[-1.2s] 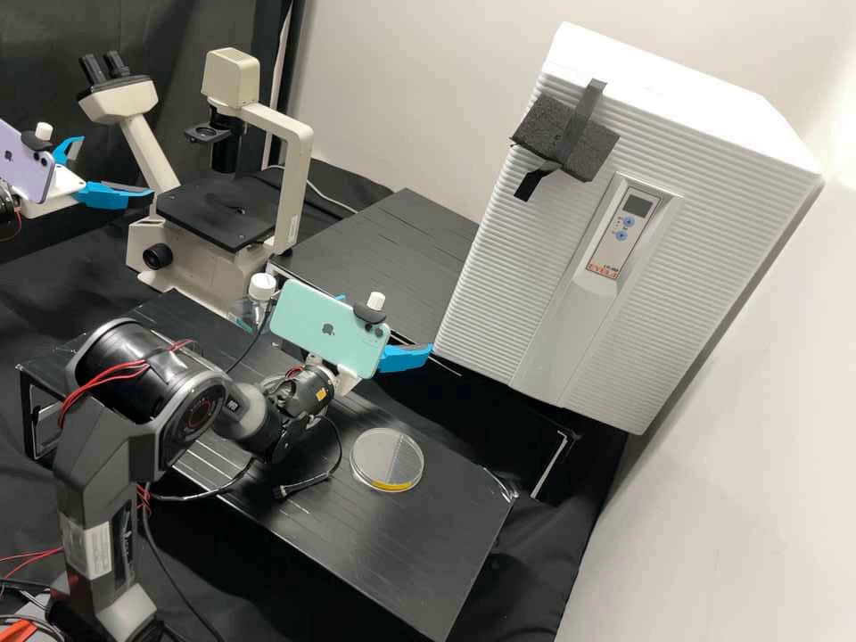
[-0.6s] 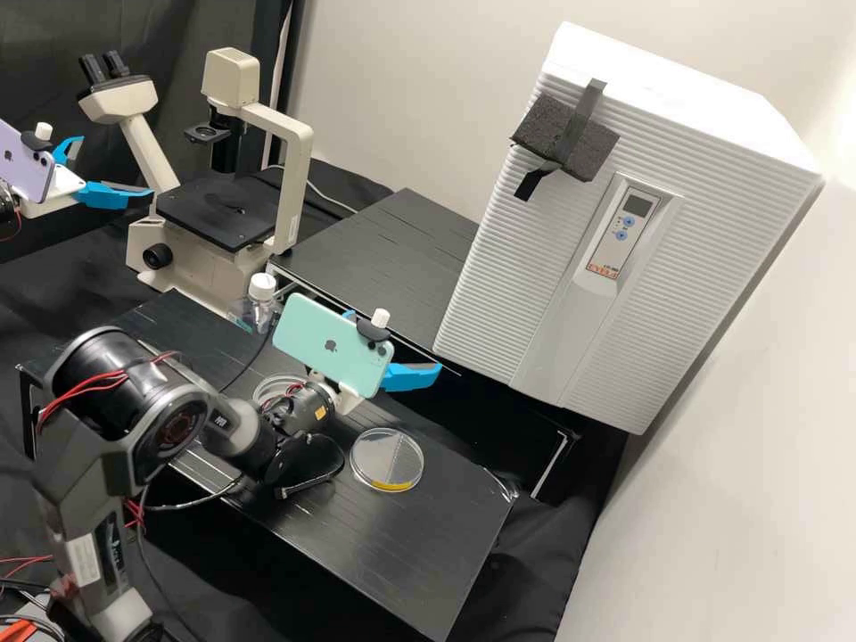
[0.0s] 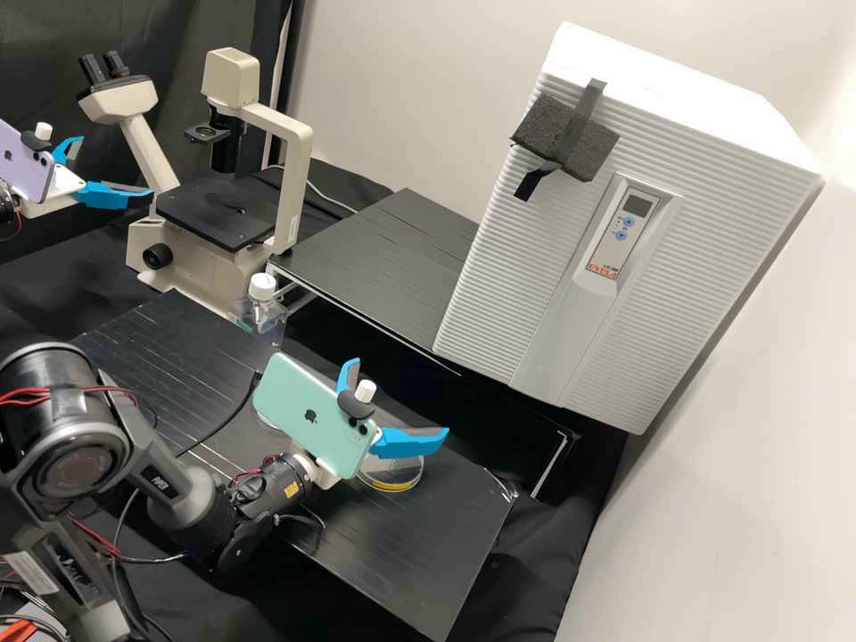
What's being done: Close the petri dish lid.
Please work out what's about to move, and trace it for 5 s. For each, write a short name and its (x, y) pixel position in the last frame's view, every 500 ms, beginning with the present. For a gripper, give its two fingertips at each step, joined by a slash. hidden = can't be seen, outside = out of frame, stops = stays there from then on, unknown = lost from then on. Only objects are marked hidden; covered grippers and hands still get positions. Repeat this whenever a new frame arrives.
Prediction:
clear petri dish lid: (388, 457) (388, 457) (388, 457) (388, 457) (388, 457) (388, 457) (389, 457) (390, 456) (394, 453) (386, 430) (349, 399)
robot's right gripper: (441, 441)/(355, 371) (436, 472)/(353, 398) (434, 475)/(351, 401) (435, 478)/(351, 403) (443, 490)/(362, 411) (444, 489)/(364, 408) (442, 489)/(361, 412) (440, 480)/(371, 416) (444, 478)/(375, 414) (439, 466)/(369, 398) (385, 396)/(300, 345)

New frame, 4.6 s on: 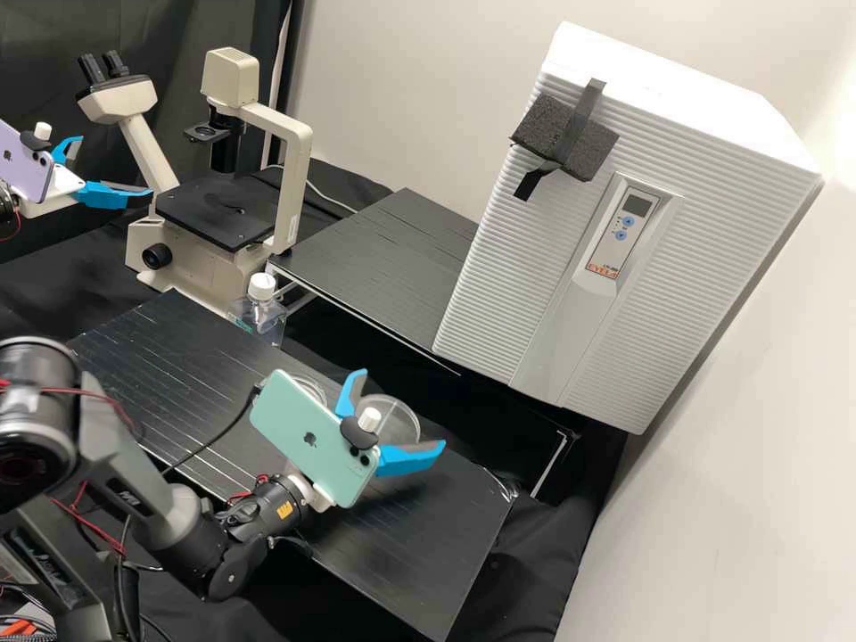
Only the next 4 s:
clear petri dish lid: (384, 424) (341, 393) (308, 370) (305, 378) (292, 380) (292, 388) (292, 392) (297, 396) (300, 401)
robot's right gripper: (434, 451)/(361, 384) (369, 385)/(281, 341) (357, 371)/(267, 338) (360, 383)/(269, 353) (343, 375)/(250, 351) (336, 384)/(243, 365) (344, 389)/(251, 368) (360, 403)/(252, 373) (366, 397)/(257, 360)

